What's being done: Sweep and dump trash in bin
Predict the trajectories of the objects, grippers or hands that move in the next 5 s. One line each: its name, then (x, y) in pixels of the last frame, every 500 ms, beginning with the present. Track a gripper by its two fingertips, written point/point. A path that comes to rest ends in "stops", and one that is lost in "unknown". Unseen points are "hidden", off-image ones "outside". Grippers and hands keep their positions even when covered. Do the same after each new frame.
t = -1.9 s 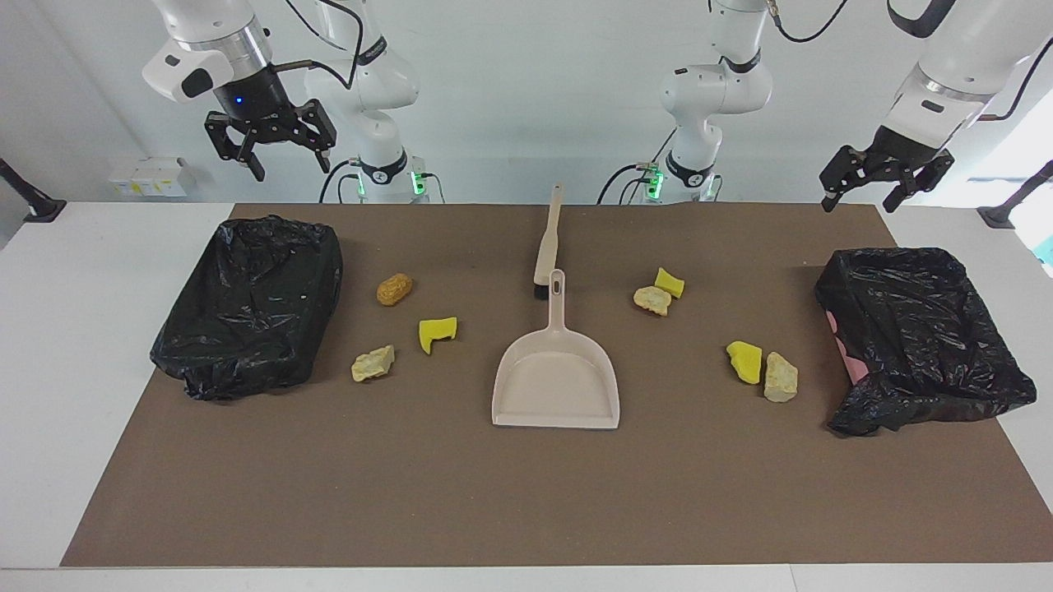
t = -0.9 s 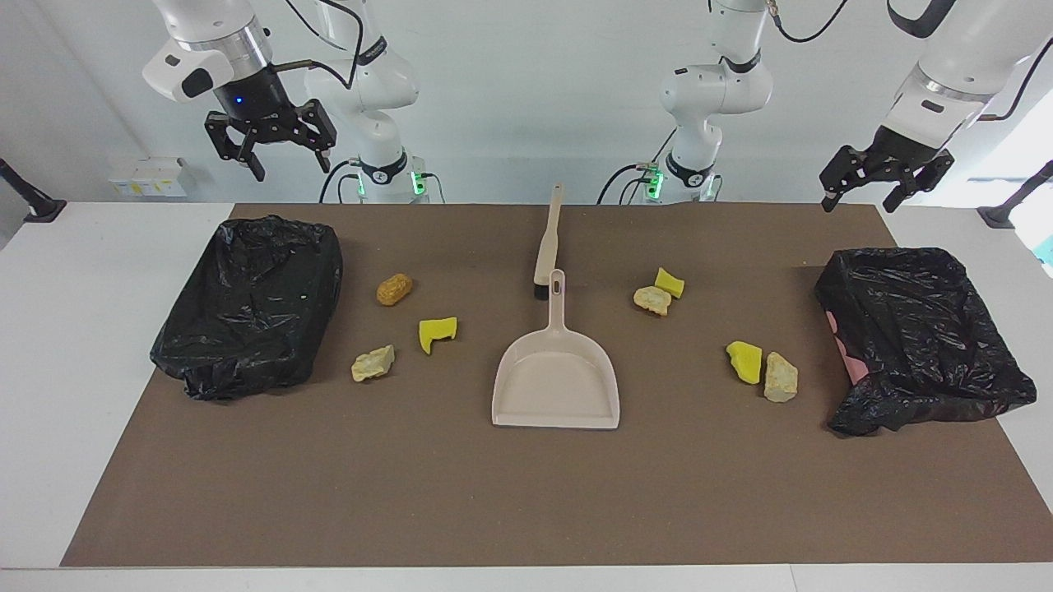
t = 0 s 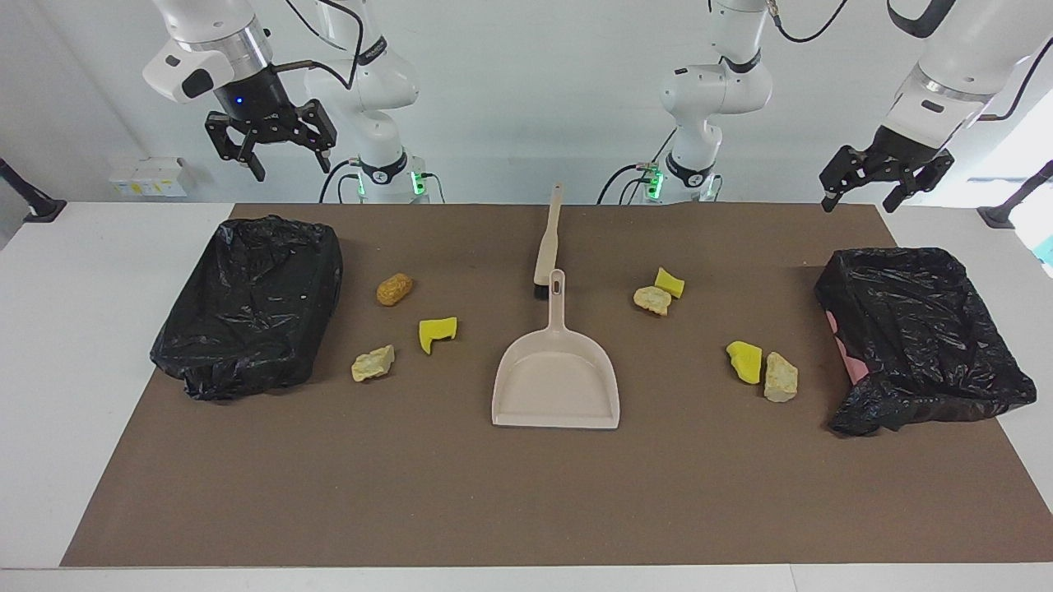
robot's left gripper: (829, 208)/(886, 208) (826, 208)/(883, 208) (802, 206)/(859, 209) (744, 191)/(802, 200) (699, 196)/(749, 207) (659, 221)/(701, 234) (597, 213)/(636, 228) (546, 200)/(583, 212) (539, 208)/(574, 221) (547, 215)/(565, 222) (552, 219)/(562, 223)
robot's right gripper: (265, 177)/(325, 169) (265, 176)/(325, 169) (265, 176)/(325, 169) (283, 179)/(342, 170) (296, 202)/(356, 192) (320, 253)/(377, 243) (413, 298)/(464, 290) (479, 302)/(527, 296) (512, 305)/(559, 300) (522, 307)/(568, 304) (534, 310)/(575, 306)

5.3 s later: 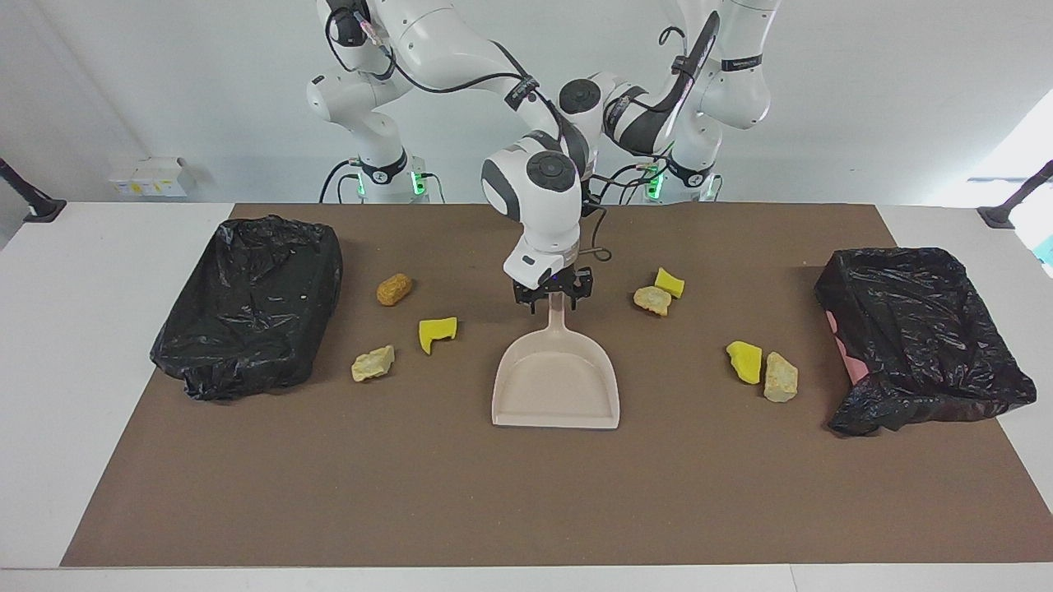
beige dustpan: (556, 372) (559, 372) (571, 373) (567, 372) (549, 352) (534, 330) (526, 324) stops
beige hand brush: hidden (596, 247) (641, 258) (693, 276) (791, 324) (815, 347) (774, 328) (710, 302) (676, 307) (640, 312) (579, 296)
yellow sponge piece: (745, 360) (745, 360) (745, 360) (745, 360) (745, 360) (742, 360) (717, 354) (663, 344) (625, 340) (588, 328) (536, 313)
large beige lump: (780, 377) (780, 377) (780, 377) (780, 377) (780, 377) (775, 372) (744, 355) (681, 333) (650, 334) (616, 332) (562, 315)
robot's left gripper: (561, 218)/(571, 221) (600, 218)/(611, 219) (638, 223)/(650, 223) (711, 244)/(724, 245) (783, 281)/(796, 282) (803, 315)/(816, 318) (754, 279)/(767, 281) (702, 262)/(713, 263) (670, 276)/(681, 277) (632, 275)/(644, 277) (565, 254)/(575, 258)
robot's right gripper: (534, 310)/(571, 307) (538, 307)/(569, 305) (547, 306)/(562, 303) (516, 305)/(530, 299) (484, 315)/(491, 303) (463, 319)/(464, 305) (461, 316)/(462, 303) stops

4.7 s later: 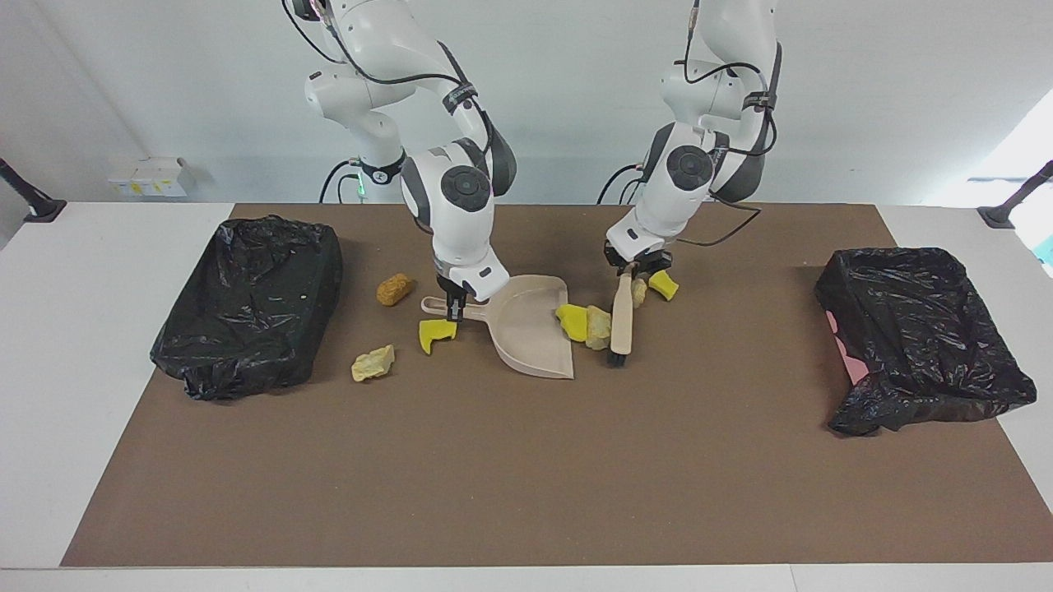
beige dustpan: (523, 324) (523, 324) (522, 324) (522, 325) (522, 326) (522, 326) (522, 326) (522, 326) (518, 328) (512, 331) (490, 344)
beige hand brush: (622, 311) (557, 287) (591, 283) (646, 254) (673, 238) (659, 264) (643, 275) (605, 287) (560, 284) (571, 276) (572, 256)
yellow sponge piece: (573, 321) (515, 309) (515, 310) (515, 311) (515, 311) (515, 311) (515, 311) (514, 311) (501, 304) (490, 304) (469, 314)
large beige lump: (597, 327) (542, 308) (549, 311) (547, 312) (547, 312) (548, 312) (547, 312) (542, 311) (521, 310) (505, 313) (484, 323)
small yellow-green sponge piece: (663, 285) (663, 285) (663, 285) (663, 285) (663, 285) (656, 290) (637, 302) (590, 314) (539, 316) (522, 318) (504, 329)
small beige lump: (635, 293) (635, 296) (635, 296) (635, 296) (635, 296) (633, 298) (615, 311) (577, 327) (536, 338) (519, 344) (499, 356)
robot's left gripper: (606, 270)/(617, 273) (553, 248)/(563, 251) (616, 229)/(627, 230) (647, 210)/(658, 208) (650, 205)/(660, 200) (628, 235)/(637, 231) (599, 257)/(610, 254) (576, 255)/(587, 256) (543, 243)/(554, 245) (566, 244)/(577, 243) (556, 223)/(567, 221)
robot's right gripper: (455, 320)/(456, 307) (454, 321)/(455, 308) (452, 322)/(454, 309) (452, 322)/(453, 309) (452, 324)/(453, 311) (452, 324)/(453, 311) (452, 324)/(453, 311) (452, 324)/(453, 311) (447, 325)/(449, 312) (444, 326)/(445, 313) (422, 336)/(425, 322)

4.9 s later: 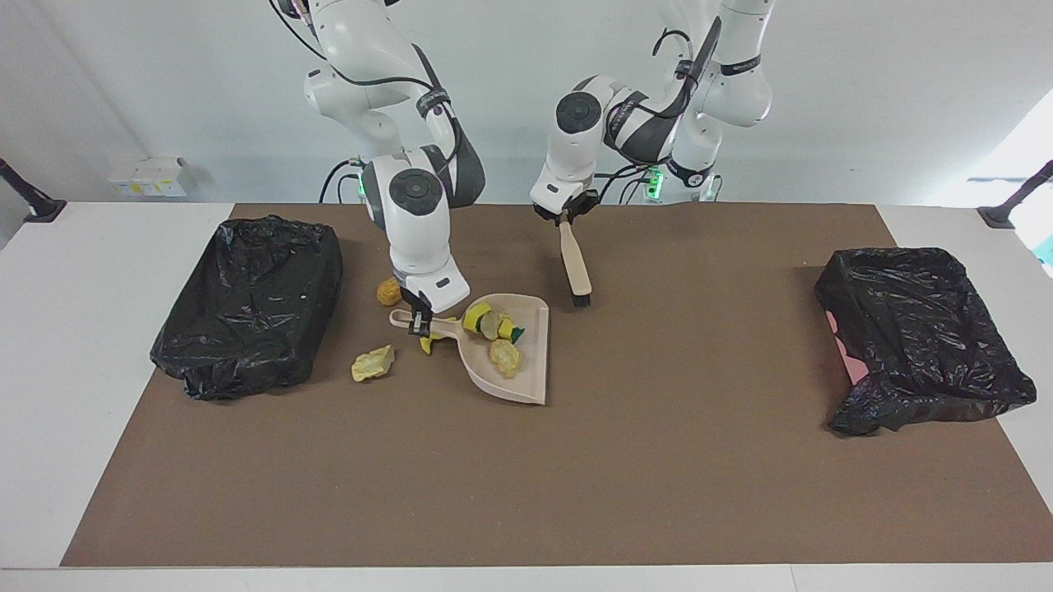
beige dustpan: (497, 345) (444, 338) (381, 309) (320, 268) (238, 239) (197, 236) (188, 239) (184, 238) (168, 235) (204, 264) (240, 292)
yellow sponge piece: (476, 316) (422, 305) (360, 276) (294, 235) (216, 207) (194, 205) (234, 217) (268, 231) (263, 239) hidden (262, 242)
large beige lump: (490, 324) (438, 313) (377, 284) (312, 241) (234, 214) (213, 214) (257, 228) (297, 241) stops
small yellow-green sponge piece: (510, 331) (460, 321) (401, 294) (338, 252) (261, 224) (236, 224) (263, 241) (290, 258) (288, 263) (288, 265) hidden
small beige lump: (505, 357) (452, 350) (390, 323) (327, 281) (250, 251) (225, 250) (246, 261) (264, 271) (251, 279) hidden hidden
robot's left gripper: (557, 224)/(568, 223) (553, 216)/(564, 215) (552, 217)/(564, 216) (545, 222)/(582, 219) (585, 252)/(623, 243) (648, 266)/(690, 263) (715, 272)/(765, 279) (776, 273)/(830, 279) (794, 246)/(848, 246) (796, 234)/(850, 234) (800, 221)/(856, 220)
robot's right gripper: (427, 335)/(429, 321) (366, 325)/(372, 312) (275, 278)/(284, 265) (190, 230)/(199, 217) (127, 208)/(136, 195) (92, 211)/(100, 198) (98, 207)/(104, 194) (90, 209)/(94, 196) (71, 189)/(77, 175) (105, 202)/(116, 189) (204, 245)/(219, 235)

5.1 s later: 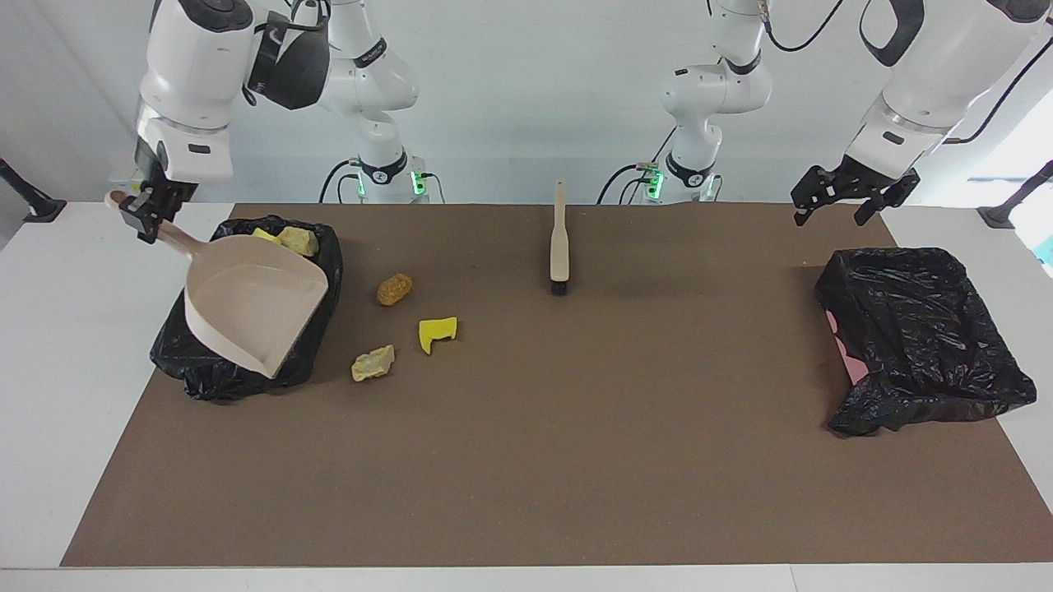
beige dustpan: (245, 296) (396, 361) (486, 386) (541, 391) (581, 396) stops
robot's left gripper: (799, 222)/(855, 221) (798, 223)/(854, 222) (798, 223)/(853, 222) (797, 223)/(853, 223) (796, 224)/(852, 224) (792, 228)/(847, 228) (768, 250)/(822, 252) (696, 276)/(748, 285) (626, 297)/(674, 308) (576, 307)/(622, 313) (550, 315)/(594, 319)
robot's right gripper: (234, 249)/(250, 240) (359, 282)/(377, 277) (481, 301)/(499, 301) (559, 315)/(576, 315) (575, 320)/(590, 321) (557, 322)/(580, 322) (534, 299)/(583, 299) (498, 210)/(549, 209) (489, 192)/(538, 190) (510, 193)/(552, 191) (533, 205)/(571, 206)

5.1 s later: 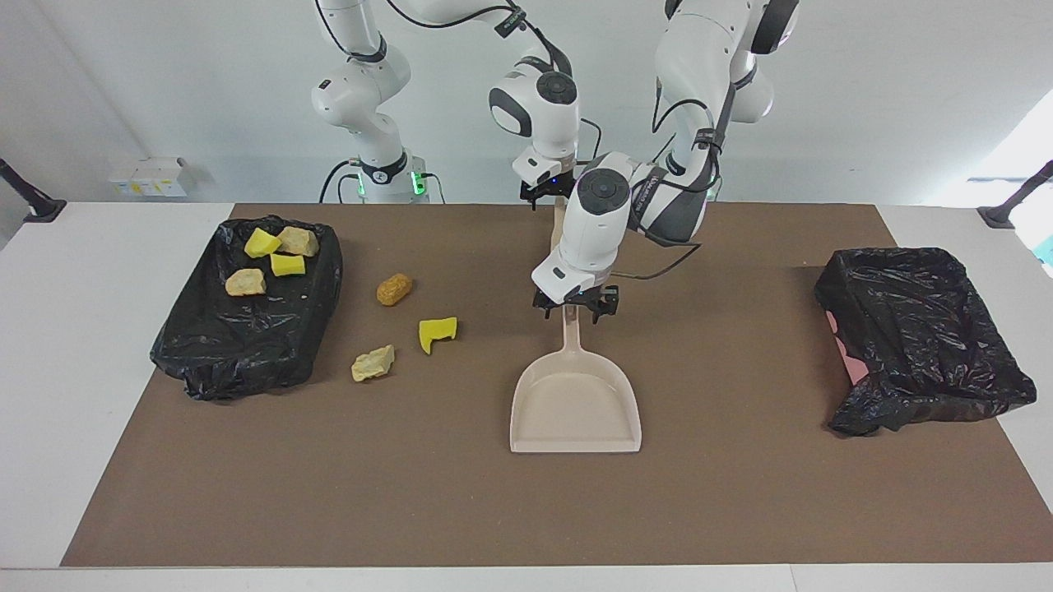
beige dustpan: (574, 396) (574, 396) (574, 396) (583, 405) (602, 409) (613, 393) (589, 344) (563, 304) (555, 301) (547, 295) (546, 294)
beige hand brush: (559, 245) (559, 245) (559, 245) (522, 216) (465, 215) (411, 230) (370, 258) (384, 268) (402, 279) (450, 283) (494, 265)
orange-brown nugget: (393, 289) (393, 289) (393, 289) (393, 289) (393, 289) (393, 289) (393, 289) (405, 288) (421, 293) (471, 291) (532, 272)
notched yellow sponge piece: (436, 332) (436, 332) (436, 332) (436, 332) (436, 332) (436, 332) (436, 332) (436, 332) (436, 332) (480, 329) (525, 313)
robot's left gripper: (549, 315)/(593, 320) (558, 321)/(581, 323) (559, 323)/(580, 324) (568, 328)/(583, 329) (623, 324)/(638, 328) (660, 305)/(673, 316) (652, 290)/(659, 303) (624, 268)/(628, 280) (608, 268)/(612, 279) stops
robot's right gripper: (536, 207)/(573, 209) (545, 211)/(570, 212) (556, 210)/(566, 210) (528, 181)/(539, 182) (457, 178)/(468, 182) (401, 199)/(412, 205) (378, 223)/(389, 227) (402, 234)/(413, 236) (416, 249)/(427, 250) (444, 243)/(455, 241) (486, 224)/(497, 222)

